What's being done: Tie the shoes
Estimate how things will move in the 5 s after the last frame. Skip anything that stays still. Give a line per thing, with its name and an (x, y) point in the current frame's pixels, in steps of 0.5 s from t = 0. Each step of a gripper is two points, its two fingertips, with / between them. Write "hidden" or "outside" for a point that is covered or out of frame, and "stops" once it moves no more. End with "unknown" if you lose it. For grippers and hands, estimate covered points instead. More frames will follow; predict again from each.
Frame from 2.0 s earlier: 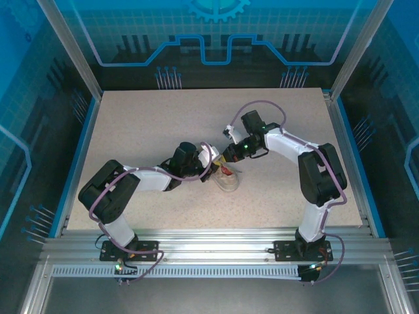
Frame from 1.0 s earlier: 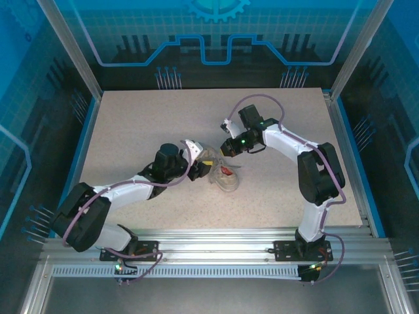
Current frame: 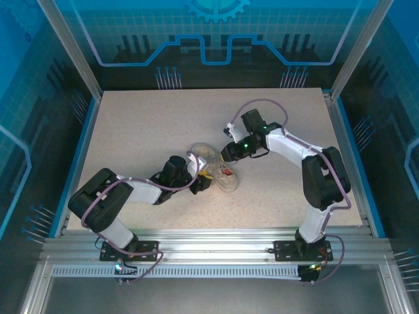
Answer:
robot's left gripper: (207, 173)/(212, 178) (208, 174)/(213, 178) (209, 174)/(213, 178) (209, 173)/(214, 178) (211, 172)/(215, 177) (215, 177)/(215, 177) (213, 178)/(216, 180) (205, 155)/(210, 159) (212, 149)/(219, 148) (215, 155)/(220, 153) (216, 150)/(222, 150)
robot's right gripper: (222, 159)/(225, 158) (220, 162)/(223, 161) (221, 165)/(224, 163) (222, 166)/(222, 166) (221, 163)/(221, 163) (225, 156)/(225, 156) (226, 154)/(226, 154) (225, 154)/(225, 154) (224, 153)/(224, 153) (225, 158)/(225, 158) (225, 163)/(225, 163)

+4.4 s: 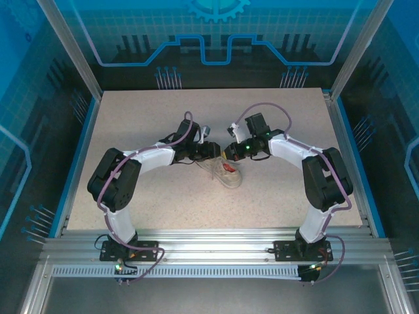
robot's left gripper: (214, 155)/(220, 153) (213, 151)/(219, 150) (217, 154)/(223, 154) (218, 156)/(219, 156) (213, 149)/(213, 149) (212, 143)/(212, 143) (208, 138)/(214, 137) (206, 157)/(213, 159) (211, 160)/(218, 165) (218, 174)/(218, 174) (223, 176)/(223, 176)

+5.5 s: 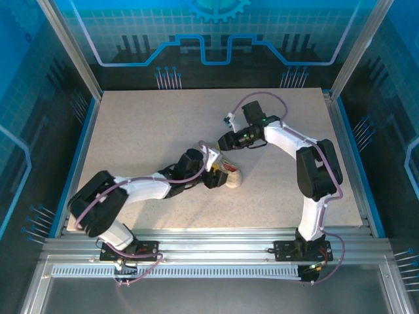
robot's left gripper: (218, 168)/(227, 174) (202, 169)/(208, 171) (203, 178)/(205, 178) (189, 168)/(194, 168) (182, 170)/(186, 169) (181, 172)/(185, 171) (181, 175)/(185, 175) (181, 174)/(185, 174) (190, 157)/(195, 158) (198, 153)/(202, 154) (201, 153)/(205, 154)
robot's right gripper: (218, 148)/(222, 147) (241, 169)/(245, 170) (231, 183)/(235, 183) (225, 167)/(230, 166) (206, 181)/(212, 180) (204, 178)/(211, 177) (206, 175)/(210, 175) (209, 171)/(209, 171) (213, 175)/(213, 175) (217, 172)/(217, 172) (217, 174)/(217, 174)

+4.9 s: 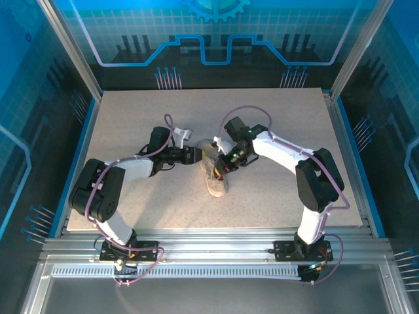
robot's left gripper: (201, 153)/(205, 154) (202, 149)/(206, 149) (215, 152)/(218, 155) (217, 160)/(221, 164) (217, 160)/(221, 164) (220, 161)/(220, 162) stops
robot's right gripper: (218, 173)/(218, 173) (217, 175)/(222, 173) (231, 182)/(238, 181) (224, 195)/(233, 196) (217, 196)/(227, 197) (208, 194)/(218, 195) (208, 179)/(214, 179) (208, 176)/(214, 176) (207, 174)/(210, 174) (208, 173)/(213, 173) (211, 173)/(216, 173)

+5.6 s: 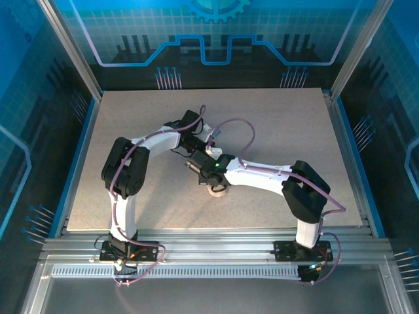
robot's left gripper: (219, 159)/(219, 159) (220, 155)/(220, 155) (215, 158)/(215, 158) (208, 156)/(208, 156) (198, 163)/(198, 163) (195, 166)/(195, 166) (194, 168)/(195, 168) (185, 161)/(190, 162) (201, 169)/(206, 173) (202, 160)/(207, 166) (210, 160)/(213, 171)
robot's right gripper: (212, 175)/(212, 175) (219, 165)/(219, 165) (227, 168)/(227, 168) (226, 164)/(226, 164) (223, 162)/(223, 162) (223, 163)/(223, 163) (223, 162)/(225, 160) (228, 158)/(233, 156) (222, 171)/(226, 170) (218, 166)/(222, 166) (217, 155)/(220, 156)

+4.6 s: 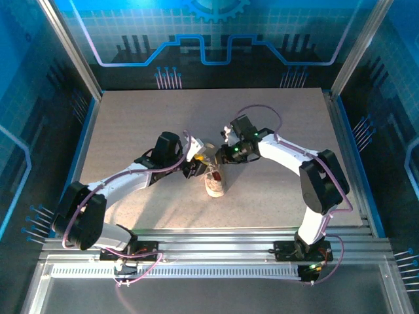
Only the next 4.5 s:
robot's left gripper: (203, 159)/(208, 165) (213, 163)/(215, 174) (214, 164)/(215, 169) (213, 155)/(213, 155) (215, 158)/(215, 158) (216, 158)/(216, 158) (216, 158)/(216, 158) (214, 157)/(217, 159) (199, 150)/(204, 153) (191, 154)/(198, 153)
robot's right gripper: (217, 162)/(222, 162) (218, 154)/(222, 154) (230, 150)/(234, 151) (227, 167)/(231, 168) (216, 160)/(219, 159) (219, 160)/(223, 159) (219, 164)/(224, 162) (225, 162)/(225, 162) (225, 165)/(229, 164) (237, 156)/(244, 157)

